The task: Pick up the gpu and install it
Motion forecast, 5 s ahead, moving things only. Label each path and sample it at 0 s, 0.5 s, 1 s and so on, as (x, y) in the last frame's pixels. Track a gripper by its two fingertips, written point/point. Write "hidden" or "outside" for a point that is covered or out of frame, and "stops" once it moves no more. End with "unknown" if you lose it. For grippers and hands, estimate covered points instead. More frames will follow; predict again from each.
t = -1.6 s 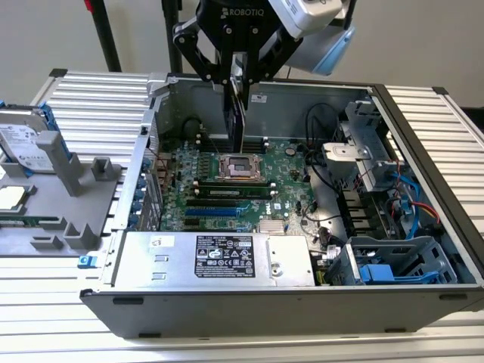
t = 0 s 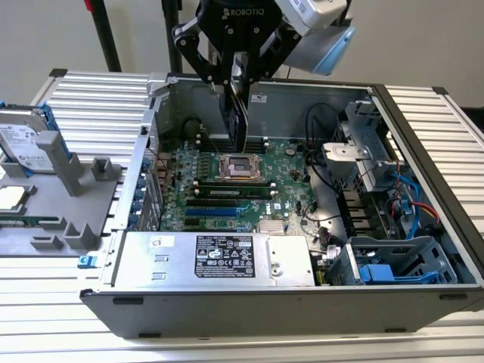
graphics card: (233, 103) (232, 103) (231, 102) (230, 102) (229, 102) (228, 102) (227, 102) (226, 102) stops

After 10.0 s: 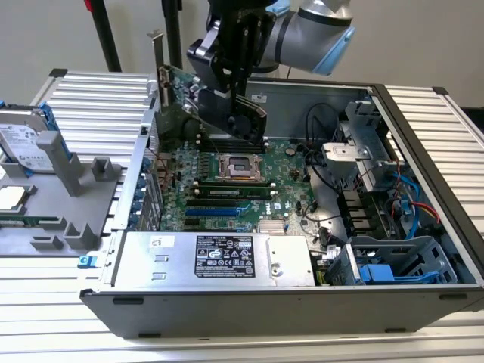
gripper: (230, 106)/(230, 106) (230, 106)/(230, 106) (230, 106)/(230, 106) (231, 106)/(231, 106) (232, 106)/(232, 106) (233, 106)/(233, 106) (235, 106)/(235, 106) (236, 106)/(236, 106) (238, 106)/(238, 106) (241, 106)/(241, 106) (242, 107)/(242, 107)

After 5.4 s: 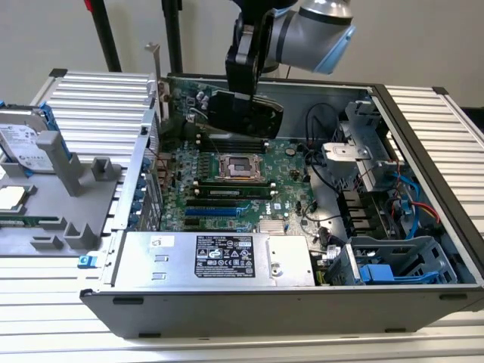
graphics card: (219, 107) (221, 107) (222, 108) (223, 108) (224, 109) (226, 109) (227, 110) stops
gripper: (243, 107)/(243, 107) (244, 107)/(244, 107) (245, 107)/(245, 107) (247, 107)/(247, 107) (250, 107)/(250, 107) (252, 107)/(252, 107) stops

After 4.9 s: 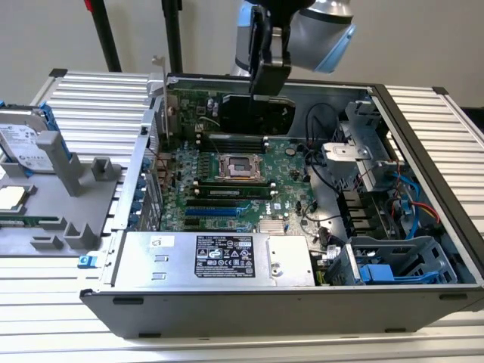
graphics card: (228, 113) (229, 113) (229, 114) (229, 115) (229, 116) (230, 118) (230, 121) (231, 123) (231, 124) stops
gripper: (255, 107)/(255, 107) (255, 107)/(255, 107) (255, 108)/(255, 108) (255, 109)/(255, 109) (255, 111)/(255, 111) (256, 114)/(256, 114) (256, 116)/(256, 116) (257, 118)/(257, 118) (256, 120)/(256, 120) (256, 122)/(256, 122) (255, 123)/(255, 123)

